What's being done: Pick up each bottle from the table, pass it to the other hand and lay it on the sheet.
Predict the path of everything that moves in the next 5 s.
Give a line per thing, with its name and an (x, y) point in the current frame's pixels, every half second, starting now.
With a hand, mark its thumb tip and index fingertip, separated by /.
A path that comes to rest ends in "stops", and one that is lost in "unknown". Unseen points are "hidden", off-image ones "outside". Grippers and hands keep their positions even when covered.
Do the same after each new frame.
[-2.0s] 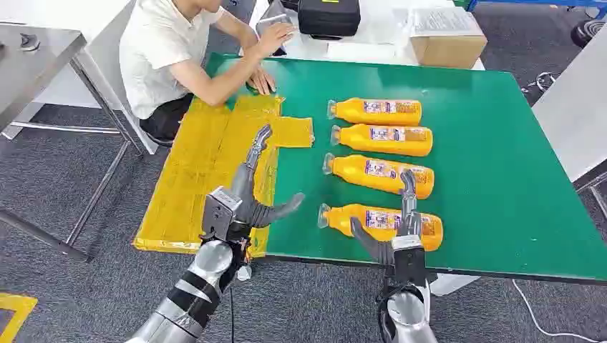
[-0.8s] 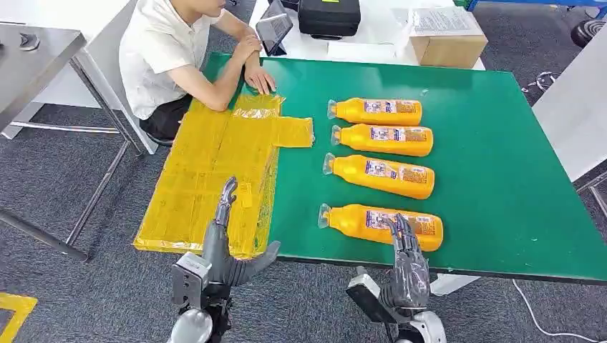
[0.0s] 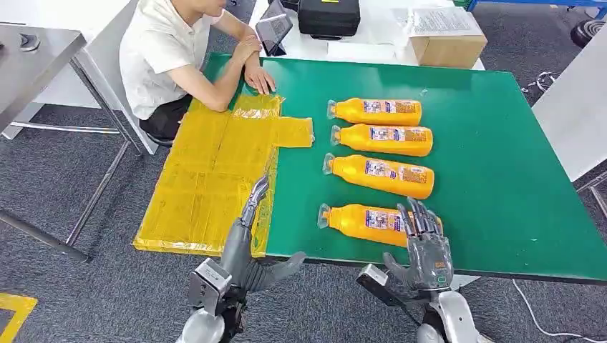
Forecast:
orange detergent bottle: (383, 226) (383, 226) (383, 226) (384, 218) (376, 213) (357, 214) (346, 204) (333, 203) (272, 206) (263, 206) (257, 206)
left robot hand: (303, 255)/(267, 177) (301, 251)/(263, 176) (302, 253)/(267, 180) (302, 252)/(268, 179) (296, 245)/(263, 179) (281, 230)/(249, 180) (280, 235)/(253, 193) (287, 242)/(263, 199) (296, 245)/(267, 199) (289, 239)/(260, 195) (284, 226)/(254, 190)
right robot hand: (386, 255)/(400, 206) (393, 248)/(406, 197) (393, 245)/(414, 200) (396, 240)/(414, 198) (391, 240)/(406, 200) (373, 246)/(386, 209) (353, 239)/(370, 202) (337, 238)/(354, 202) (285, 244)/(297, 209) (276, 247)/(289, 208) (271, 252)/(280, 203)

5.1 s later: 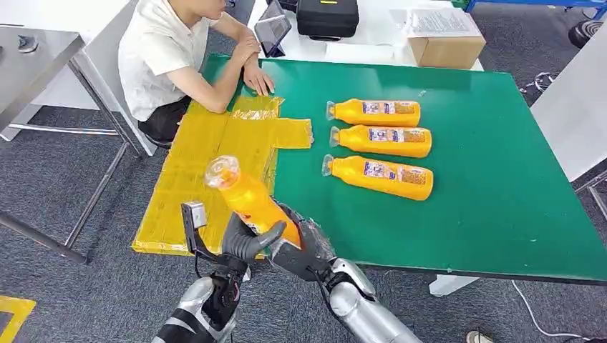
orange detergent bottle: (256, 207) (216, 187) (192, 166) (207, 185) (215, 196) (217, 202) (217, 200) (217, 195) (217, 197) (214, 192) (210, 184)
orange detergent bottle: (381, 176) (381, 176) (381, 176) (381, 176) (381, 176) (381, 176) (381, 176) (381, 176) (388, 207) (391, 220) (391, 220)
left robot hand: (284, 224)/(253, 189) (246, 194)/(211, 171) (221, 177)/(182, 155) (218, 201)/(207, 167) (215, 215)/(223, 172) (214, 223)/(232, 173) (230, 229)/(241, 176) (261, 243)/(263, 181) (285, 248)/(270, 179) (297, 259)/(273, 187) (304, 270)/(278, 194)
right robot hand: (269, 253)/(278, 202) (277, 273)/(288, 215) (342, 227)/(393, 178) (363, 216)/(431, 175) (355, 216)/(425, 174) (327, 225)/(390, 178) (321, 231)/(381, 184) (318, 240)/(374, 191) (348, 239)/(404, 193) (380, 243)/(426, 198) (410, 249)/(438, 206)
human hand on the left: (251, 51)/(260, 46) (251, 51)/(260, 46) (252, 51)/(262, 46) (252, 51)/(261, 46) (252, 52)/(261, 47) (263, 49)/(269, 42) (294, 76)/(295, 73) (333, 152)/(331, 171) (337, 185)/(329, 206) (303, 190)/(298, 207) (243, 177)/(246, 188)

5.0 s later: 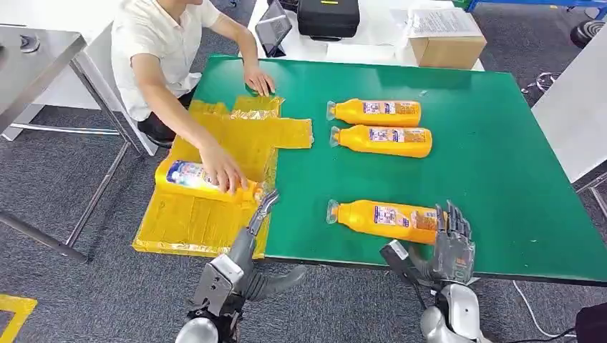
orange detergent bottle: (210, 184) (242, 100) stops
orange detergent bottle: (391, 220) (391, 220) (391, 220) (389, 214) (387, 209) (380, 205) (367, 204) (348, 198) (320, 187) (263, 192) (237, 201)
left robot hand: (304, 270)/(278, 194) (305, 272)/(280, 197) (310, 275)/(285, 196) (312, 273)/(288, 195) (315, 272)/(291, 195) (311, 267)/(288, 196) (297, 258)/(274, 200) (288, 251)/(265, 202) (284, 246)/(262, 199) (274, 222)/(249, 182) (261, 215)/(239, 168)
right robot hand: (410, 249)/(438, 206) (410, 250)/(435, 206) (408, 247)/(433, 202) (407, 242)/(430, 200) (406, 237)/(426, 199) (403, 235)/(419, 198) (395, 237)/(407, 198) (378, 234)/(390, 194) (346, 222)/(365, 184) (292, 236)/(303, 195) (272, 243)/(283, 202)
human hand on the left: (243, 177)/(246, 188) (272, 91)/(274, 100) (282, 129)/(285, 135) (281, 130)/(285, 136) (280, 130)/(284, 137) (281, 130)/(284, 137) (284, 129)/(284, 137) stops

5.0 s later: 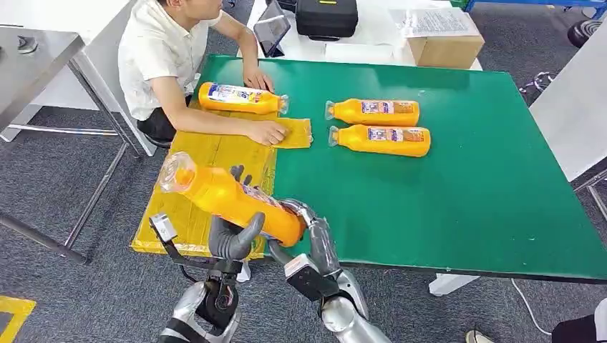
orange detergent bottle: (237, 201) (230, 198) (232, 187) (233, 177) (228, 193) (233, 202) stops
orange detergent bottle: (382, 140) (382, 140) (382, 140) (382, 140) (382, 140) (382, 140) (382, 140) (382, 140) (386, 152) (391, 189) (391, 210)
left robot hand: (261, 215)/(239, 168) (257, 210)/(239, 172) (250, 205)/(229, 165) (242, 200)/(221, 159) (231, 211)/(233, 173) (234, 220)/(242, 178) (245, 223)/(245, 170) (264, 226)/(257, 169) (246, 199)/(209, 146) (223, 192)/(158, 144) (235, 205)/(171, 154)
right robot hand: (272, 243)/(283, 202) (261, 258)/(280, 199) (281, 249)/(309, 192) (311, 238)/(352, 184) (400, 203)/(492, 172) (394, 207)/(477, 179) (386, 210)/(463, 181) (386, 213)/(462, 184) (384, 219)/(458, 187) (405, 241)/(453, 201) (416, 247)/(441, 201)
human hand on the left: (285, 128)/(285, 135) (285, 128)/(285, 135) (285, 128)/(285, 135) (285, 128)/(285, 135) (285, 128)/(285, 135) (286, 128)/(285, 136) (286, 129)/(285, 136) (292, 127)/(292, 136) (333, 143)/(332, 157) (346, 177)/(342, 193) (311, 185)/(312, 207)

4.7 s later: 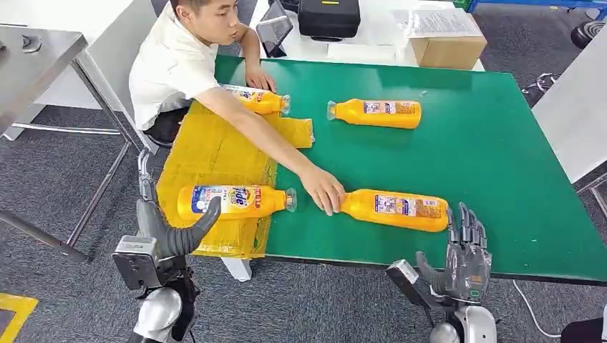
orange detergent bottle: (233, 202) (233, 202) (241, 118) stops
orange detergent bottle: (392, 209) (391, 210) (389, 207) (389, 207) (392, 206) (392, 206) (367, 205) (346, 183) (318, 190) (287, 206) (263, 219)
left robot hand: (217, 199)/(145, 152) (247, 209)/(189, 156) (259, 209)/(207, 154) (264, 211)/(213, 159) (268, 214)/(221, 161) (273, 217)/(227, 160) (273, 222)/(231, 169) (281, 245)/(253, 198) (281, 243)/(256, 194) (279, 234)/(252, 180) (279, 227)/(251, 172)
right robot hand: (419, 254)/(451, 209) (414, 243)/(434, 196) (399, 229)/(413, 181) (401, 228)/(416, 183) (409, 230)/(422, 190) (411, 233)/(421, 193) (392, 238)/(397, 199) (345, 222)/(371, 185) (317, 231)/(342, 192) (294, 248)/(311, 206) (275, 263)/(287, 215)
human hand on the left: (343, 191)/(340, 209) (289, 180)/(293, 206) (282, 119)/(283, 135) (268, 157)/(269, 166) (266, 165)/(267, 173) stops

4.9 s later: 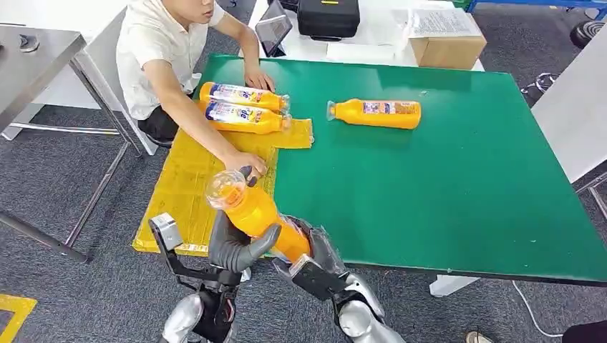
orange detergent bottle: (263, 219) (266, 220) (247, 210) (212, 194) (208, 194) (224, 200) (230, 200) (234, 200) (234, 200) (234, 192) (234, 171)
orange detergent bottle: (376, 113) (376, 113) (376, 113) (376, 113) (376, 113) (377, 114) (378, 114) (380, 122) (384, 168) (385, 216) (383, 212)
left robot hand: (278, 227)/(249, 170) (281, 226)/(259, 180) (266, 216)/(237, 179) (237, 200)/(194, 171) (234, 205)/(216, 169) (243, 222)/(260, 173) (271, 229)/(279, 173) (278, 218)/(260, 163) (265, 203)/(216, 153) (276, 217)/(228, 162) (292, 229)/(250, 172)
right robot hand: (276, 262)/(286, 217) (273, 263)/(287, 207) (291, 257)/(317, 200) (323, 245)/(365, 194) (342, 233)/(400, 179) (343, 229)/(407, 171) (342, 235)/(396, 171) (354, 236)/(405, 178) (396, 238)/(439, 193) (424, 244)/(448, 198) (413, 239)/(433, 192)
human hand on the left: (264, 163)/(266, 173) (264, 163)/(266, 173) (285, 143)/(290, 147) (321, 111)/(331, 103) (325, 112)/(342, 102) (327, 113)/(343, 104) (328, 114)/(344, 105) (329, 124)/(345, 116) (335, 161)/(343, 163) (332, 187)/(328, 201) (303, 163)/(300, 179)

